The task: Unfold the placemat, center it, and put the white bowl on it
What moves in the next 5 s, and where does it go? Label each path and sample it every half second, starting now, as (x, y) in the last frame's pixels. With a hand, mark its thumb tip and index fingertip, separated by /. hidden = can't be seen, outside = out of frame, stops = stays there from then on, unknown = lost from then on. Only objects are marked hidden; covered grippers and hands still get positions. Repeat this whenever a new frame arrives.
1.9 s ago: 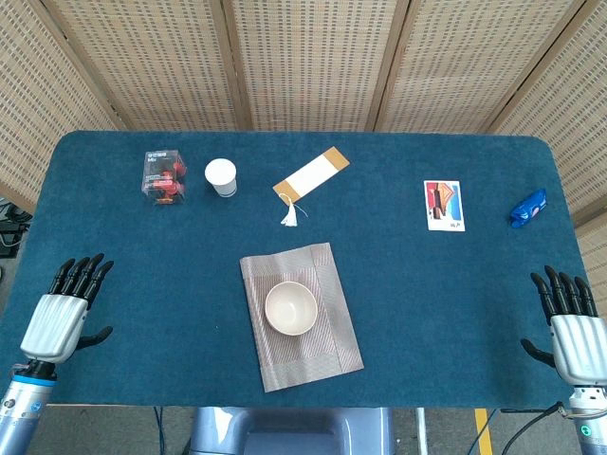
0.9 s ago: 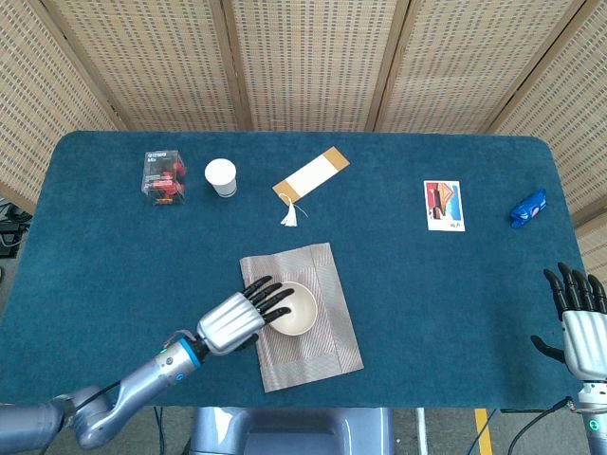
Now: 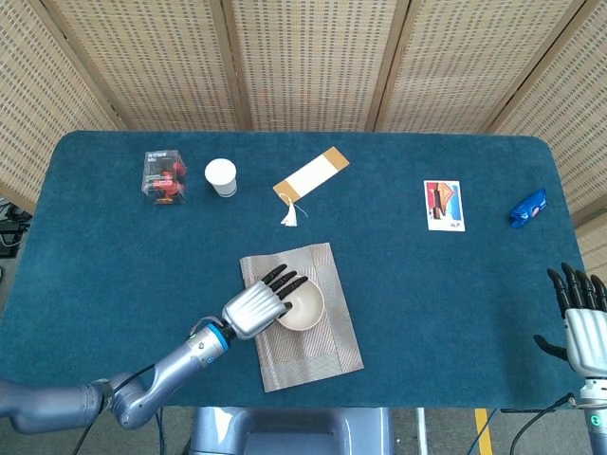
white bowl: (299, 304) (251, 245) (190, 210) (197, 209) (202, 213) stops
left hand: (290, 305)/(306, 279) (238, 247)/(248, 216) (174, 210)/(177, 182) (182, 208)/(183, 185) (190, 233)/(200, 188) (245, 273)/(271, 231) (305, 315)/(332, 292) (347, 319)/(361, 302) (355, 314)/(366, 296) (349, 312)/(365, 291) (347, 309)/(364, 288)
right hand: (535, 337)/(548, 270) (531, 338)/(543, 271) (527, 339)/(535, 273) (525, 340)/(532, 274) (525, 340)/(531, 274) (526, 339)/(534, 273) (533, 338)/(545, 271) (541, 336)/(555, 269) stops

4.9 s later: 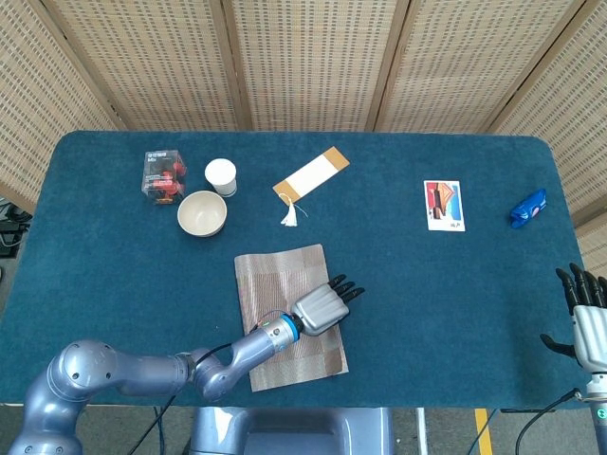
beige woven placemat: (289, 318) (290, 316) (289, 316) (269, 313) (233, 316) (209, 320) (197, 322) (199, 322) stops
left hand: (347, 310)/(364, 289) (348, 305)/(364, 282) (298, 284)/(315, 256) (225, 286)/(243, 253) (147, 303)/(160, 267) (105, 340)/(116, 284) (87, 357)/(93, 287) (86, 339)/(82, 267) (83, 322)/(72, 248) (97, 316)/(90, 245) (100, 310)/(95, 239)
right hand: (542, 336)/(557, 269) (541, 336)/(556, 269) (537, 337)/(551, 270) (530, 339)/(541, 272) (521, 341)/(531, 274) (513, 344)/(519, 277) (508, 348)/(513, 280) (503, 349)/(503, 282) (480, 350)/(466, 289) (414, 364)/(376, 323) (354, 382)/(313, 357)

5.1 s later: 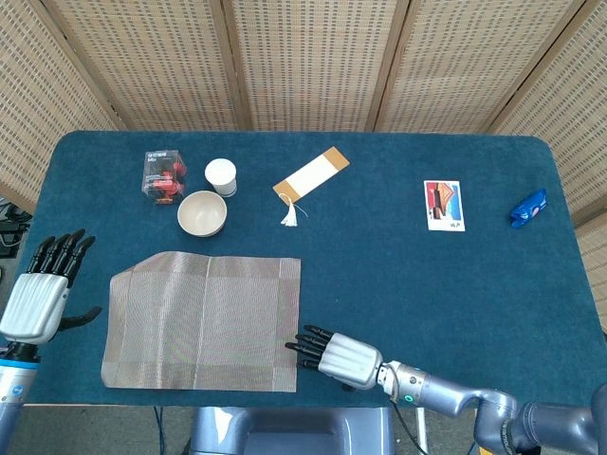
beige woven placemat: (203, 322) (203, 322) (203, 322) (202, 322) (200, 321) (198, 320) (198, 320) (199, 322) (211, 323) (252, 322) (278, 329)
left hand: (101, 309)/(95, 238) (101, 308)/(96, 237) (100, 306)/(94, 236) (100, 305)/(93, 235) (100, 306)/(94, 234) (101, 306)/(95, 235) (101, 307)/(96, 235) (102, 307)/(97, 235) (105, 309)/(101, 237) (110, 315)/(109, 245) (113, 317)/(113, 246)
right hand: (342, 386)/(302, 363) (313, 383)/(278, 368) (294, 381)/(263, 371) (282, 380)/(252, 369) (274, 377)/(245, 366) (277, 381)/(254, 370) (280, 383)/(262, 375) (281, 383)/(265, 375) (300, 365)/(288, 355) (353, 346)/(341, 334) (377, 362)/(367, 350)

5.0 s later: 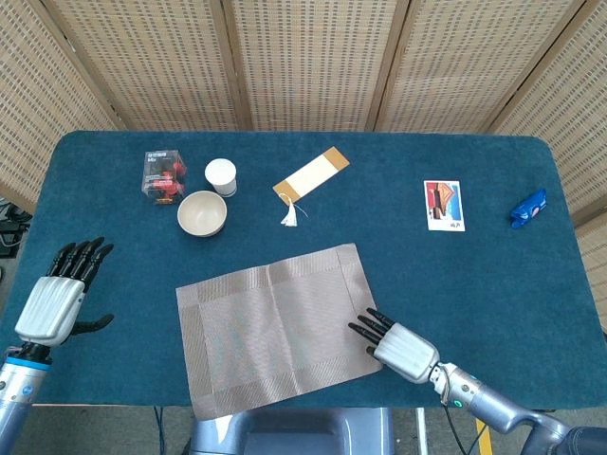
white bowl: (202, 213) (202, 213) (202, 213) (202, 213) (202, 213) (202, 213) (202, 213) (204, 215) (222, 213) (269, 275) (279, 336)
left hand: (113, 317)/(113, 246) (114, 317)/(114, 246) (114, 316)/(114, 246) (114, 316)/(115, 246) (116, 313)/(118, 244) (150, 271)/(165, 209) (178, 237)/(185, 196) (199, 218)/(201, 190) (217, 217)/(223, 185) (264, 277)/(283, 244) (275, 336)/(300, 309)
right hand: (377, 362)/(367, 350) (362, 391)/(349, 383) (359, 397)/(343, 388) (360, 391)/(322, 376) (419, 355)/(368, 311) (472, 332)/(470, 269) (476, 331)/(476, 267) (478, 330)/(482, 266) stops

